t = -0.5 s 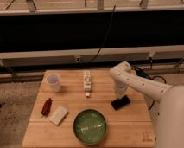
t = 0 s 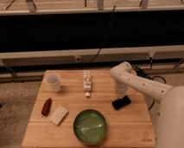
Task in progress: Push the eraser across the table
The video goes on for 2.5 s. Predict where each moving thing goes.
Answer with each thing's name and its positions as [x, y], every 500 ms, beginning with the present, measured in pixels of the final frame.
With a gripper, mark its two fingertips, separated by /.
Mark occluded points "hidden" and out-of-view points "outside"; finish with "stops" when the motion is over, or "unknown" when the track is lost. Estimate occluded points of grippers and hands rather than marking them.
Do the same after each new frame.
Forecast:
black eraser: [121, 103] [122, 103] [123, 103] [124, 103] [125, 104] [126, 105]
robot's right gripper: [120, 99]/[119, 99] [121, 100]/[120, 99] [122, 99]/[121, 99] [123, 99]/[122, 99] [123, 99]/[122, 99] [125, 99]/[123, 99]

